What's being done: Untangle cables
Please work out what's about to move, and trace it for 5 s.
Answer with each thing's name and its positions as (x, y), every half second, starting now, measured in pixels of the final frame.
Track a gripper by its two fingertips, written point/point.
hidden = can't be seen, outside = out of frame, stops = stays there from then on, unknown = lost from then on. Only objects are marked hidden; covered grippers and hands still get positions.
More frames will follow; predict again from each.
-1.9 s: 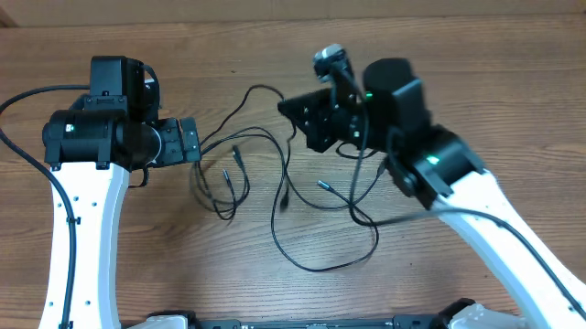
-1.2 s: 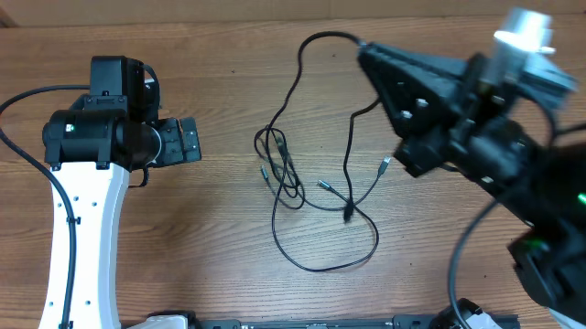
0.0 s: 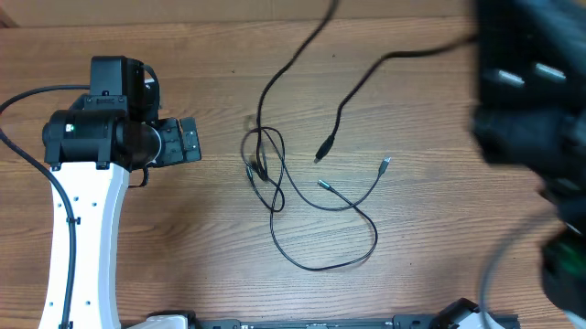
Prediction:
black cable with black plugs: (339, 64) (389, 114) (458, 69) (508, 85) (559, 102) (556, 110) (553, 118) stops
dark grey USB cable: (302, 174) (326, 181) (333, 181) (333, 181) (333, 181) (333, 181) (333, 181) (333, 181) (333, 181) (330, 183) (329, 170)
black cable with silver plugs: (307, 204) (309, 199) (287, 195) stops
robot's right gripper: outside outside outside outside outside (558, 60)/outside (384, 92)/(417, 85) (332, 154)/(358, 139) (334, 165)/(358, 150) (347, 167)/(351, 165) (333, 127)/(333, 127)

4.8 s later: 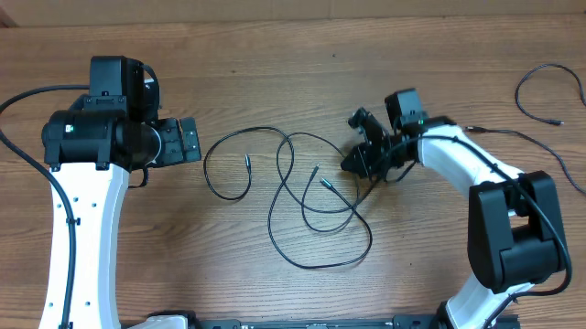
dark grey USB cable: (328, 185) (306, 125) (270, 65) (321, 58) (447, 54) (547, 56) (544, 90) (544, 118) stops
robot's right gripper: (343, 165)/(343, 165) (294, 60)/(294, 60) outside outside outside outside outside (457, 64)/(493, 76) (329, 108)/(360, 99) (277, 141)/(306, 131) (265, 143)/(292, 133)

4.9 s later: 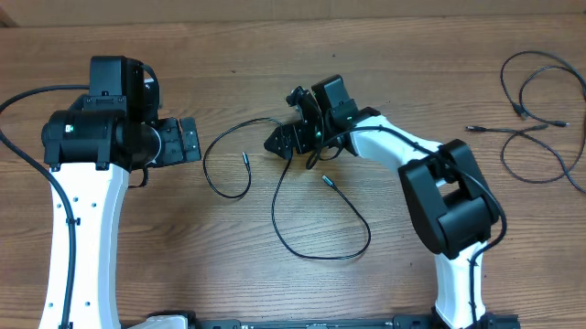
black cable with silver plugs: (285, 187) (282, 192) (277, 198) (278, 190) (285, 182) (285, 182) (284, 183) (283, 187) (287, 180) (325, 139) (352, 131)
robot's right gripper: (267, 145)/(295, 134) (254, 146)/(278, 137) (265, 157)/(265, 157) (278, 125)/(278, 125) (292, 90)/(301, 87) (286, 117)/(317, 110) (276, 126)/(304, 115) (279, 136)/(288, 132) (289, 140)/(289, 140) (350, 51)/(350, 51) (490, 45)/(511, 48)

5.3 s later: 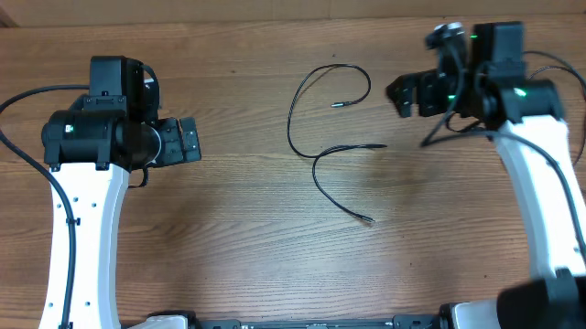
black cable with silver plugs: (333, 133) (333, 133) (369, 101) (404, 69) (457, 59) (523, 123) (541, 152) (536, 154) stops
robot's right gripper: (384, 95)/(427, 84) (349, 157)/(370, 129) (358, 163)/(358, 163) (385, 97)/(385, 97) (540, 13)/(540, 13) outside outside outside (458, 40)/(505, 60) (409, 65)/(455, 76) (409, 65)/(455, 76)

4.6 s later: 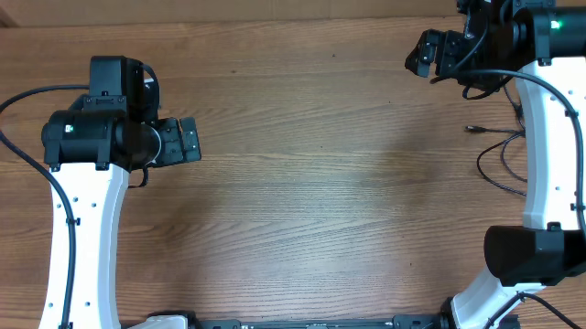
robot's left gripper: (142, 155)/(195, 144) (133, 151)/(188, 140) (111, 144)/(171, 136) (141, 182)/(192, 178) (154, 194)/(202, 190) stops
robot's right gripper: (409, 65)/(455, 76) (409, 65)/(456, 75) (409, 65)/(455, 76) (409, 65)/(455, 76) (409, 65)/(455, 76) (409, 65)/(455, 76) (414, 51)/(461, 60) (436, 45)/(492, 41) (422, 147)/(471, 134) (412, 182)/(456, 173) (414, 187)/(457, 180)

